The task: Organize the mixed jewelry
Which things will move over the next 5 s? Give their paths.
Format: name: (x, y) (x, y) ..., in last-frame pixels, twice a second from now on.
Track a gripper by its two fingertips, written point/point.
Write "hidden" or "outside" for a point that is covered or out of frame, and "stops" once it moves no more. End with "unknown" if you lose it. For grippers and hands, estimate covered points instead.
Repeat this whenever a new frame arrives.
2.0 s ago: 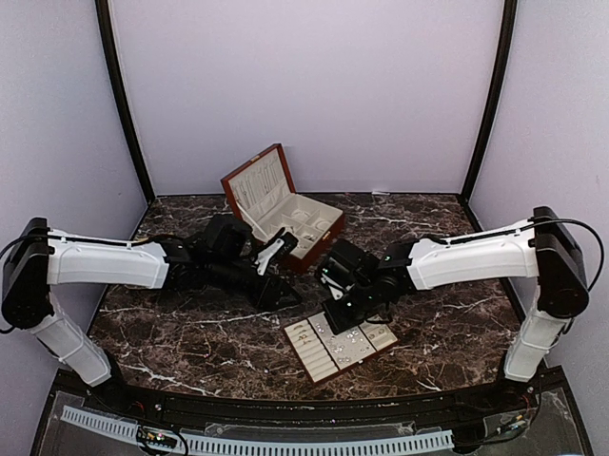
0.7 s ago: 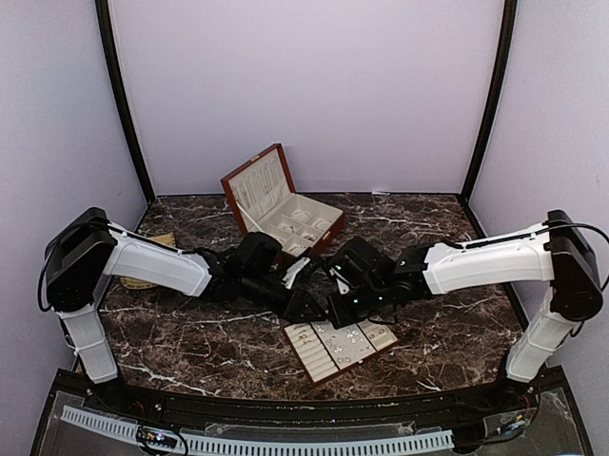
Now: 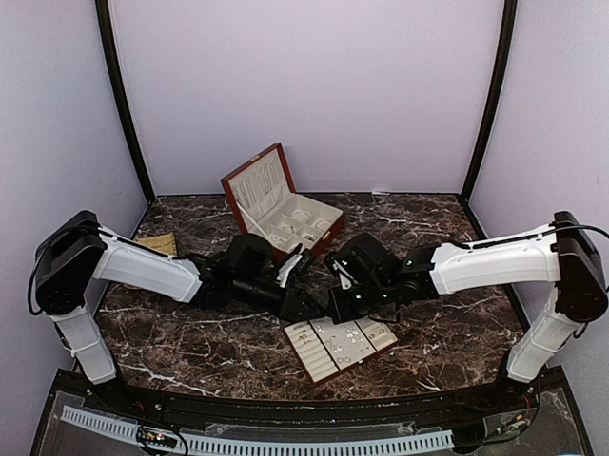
small silver earring: (332, 323) (330, 321) (325, 317) (325, 299) (323, 281) (321, 278) (321, 280) (321, 281) (324, 293) (330, 322) (334, 342)
robot's left gripper: (316, 311)/(325, 314) (320, 313)/(325, 315) (320, 317)/(321, 317) (322, 307)/(322, 308) (320, 283)/(320, 283) (319, 285)/(319, 286) (318, 286)/(318, 286) (318, 285)/(318, 286) (300, 288)/(305, 297) (279, 321)/(292, 327) (278, 326)/(291, 332)
robot's right gripper: (329, 312)/(329, 312) (326, 312)/(327, 312) (326, 313)/(327, 313) (330, 295)/(344, 295) (327, 280)/(332, 282) (323, 275)/(326, 277) (318, 278)/(319, 279) (319, 278)/(319, 278) (328, 279)/(330, 278) (329, 321)/(332, 320) (327, 326)/(331, 325)

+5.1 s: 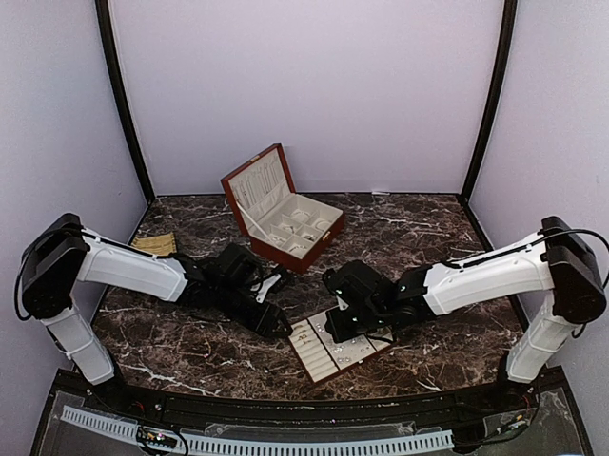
cream jewelry tray: (341, 342) (341, 342) (341, 342) (341, 342) (341, 342) (341, 342) (341, 342) (341, 342) (345, 342) (364, 342) (365, 342)
small silver earring: (334, 343) (334, 345) (333, 345) (333, 346) (332, 349) (332, 351) (333, 352) (335, 349) (340, 348) (360, 348) (360, 348)
robot's left gripper: (277, 326)/(291, 332) (277, 327)/(291, 333) (279, 325)/(292, 331) (279, 325)/(292, 331) (279, 325)/(292, 331) (279, 326)/(292, 332) (279, 326)/(292, 332) (280, 327)/(293, 332) (282, 335)/(296, 338) (308, 335)/(321, 338) (277, 328)/(289, 336)
robot's right gripper: (328, 328)/(331, 327) (328, 329)/(331, 328) (328, 329)/(331, 328) (328, 329)/(332, 328) (325, 332)/(328, 330) (325, 332)/(328, 331) (321, 336)/(330, 331) (318, 324)/(338, 316) (331, 312)/(354, 306) (336, 308)/(359, 303) (338, 303)/(362, 299)

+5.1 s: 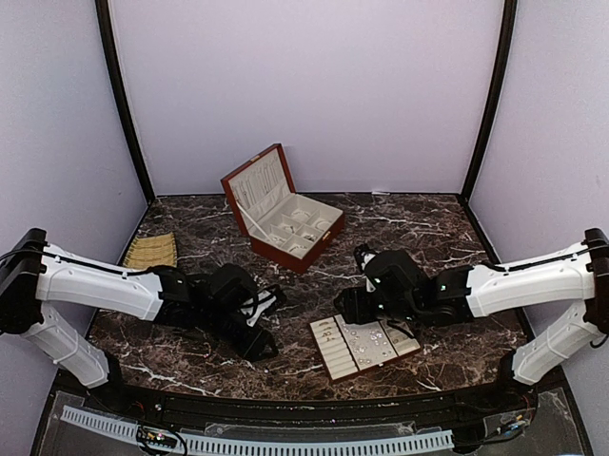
robot's left gripper: (264, 343)/(276, 352) (226, 305)/(243, 308) (215, 277)/(231, 278) (216, 277)/(231, 279) (217, 277)/(232, 279) (222, 277)/(236, 279) (255, 294)/(265, 299) (278, 314)/(284, 321) (295, 322)/(302, 331) (330, 351)/(334, 361) (325, 354)/(329, 363)
robot's right gripper: (335, 302)/(359, 298) (279, 344)/(293, 331) (269, 370)/(275, 358) (262, 372)/(265, 363) (261, 376)/(263, 369) (265, 369)/(266, 366) (292, 319)/(294, 317) (308, 305)/(308, 305) (330, 316)/(336, 312) (348, 312)/(359, 308) (346, 308)/(357, 305)

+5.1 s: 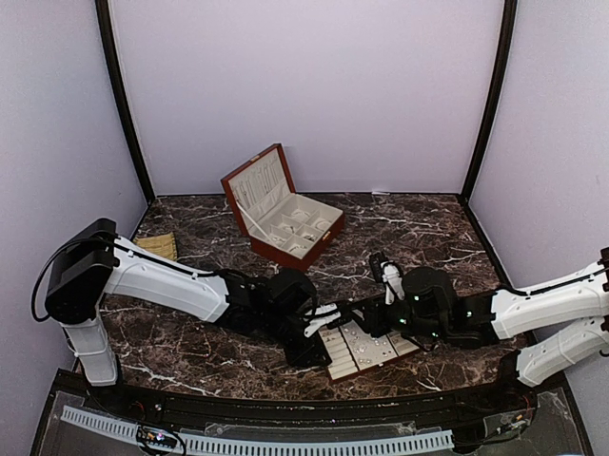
robot's left gripper: (326, 354)/(329, 363) (328, 356)/(332, 365) (331, 361)/(332, 362) (331, 353)/(331, 353) (329, 274)/(329, 274) (329, 257)/(330, 257) (330, 256)/(330, 256) (328, 254)/(328, 254) (328, 253)/(328, 253) (322, 252)/(325, 252) (308, 257)/(314, 258)
robot's right gripper: (346, 308)/(356, 305) (344, 309)/(354, 306) (344, 311)/(354, 308) (345, 309)/(358, 306) (348, 279)/(365, 278) (338, 265)/(344, 262) (331, 263)/(334, 262) (330, 257)/(331, 256) (328, 257)/(329, 256) (332, 254)/(333, 254) (340, 269)/(342, 269)

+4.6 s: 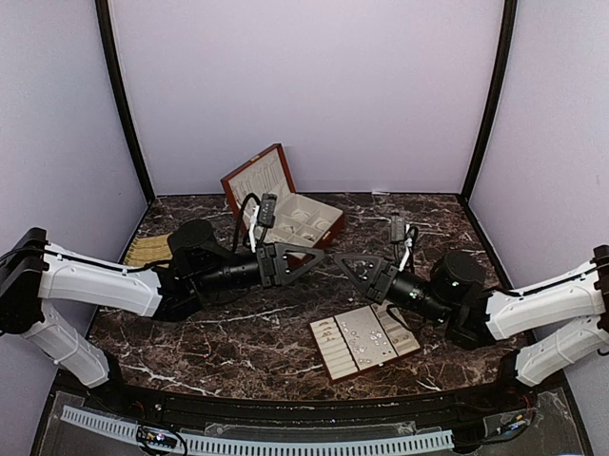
robot's left gripper: (318, 253)/(322, 253) (305, 275)/(314, 277) (305, 323)/(315, 329) (307, 333)/(316, 339) stops
robot's right gripper: (335, 257)/(336, 257) (341, 274)/(343, 274) (360, 320)/(363, 320) (354, 318)/(357, 318) (351, 322)/(354, 321) (353, 326)/(356, 325) (352, 326)/(355, 325) (352, 325)/(355, 325) (351, 325)/(354, 324) (348, 322)/(354, 321) (344, 315)/(355, 313)

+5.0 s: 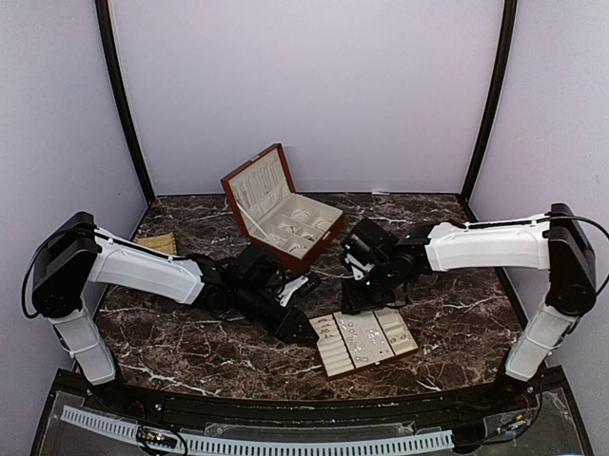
robot's left gripper: (308, 334)/(317, 340) (297, 307)/(308, 312) (311, 287)/(323, 292) (336, 288)/(348, 293) (345, 296)/(354, 302) (347, 296)/(353, 299) (352, 297)/(353, 297) (348, 288)/(348, 288) (338, 265)/(338, 265) (335, 260)/(335, 261) (333, 262)/(333, 262)
robot's right gripper: (344, 310)/(357, 308) (375, 313)/(402, 313) (378, 308)/(405, 310) (387, 289)/(412, 294) (388, 286)/(412, 292) (387, 288)/(410, 295) (387, 290)/(410, 296) (388, 282)/(409, 289) (373, 262)/(381, 268) (343, 265)/(345, 266) (336, 261)/(337, 260)

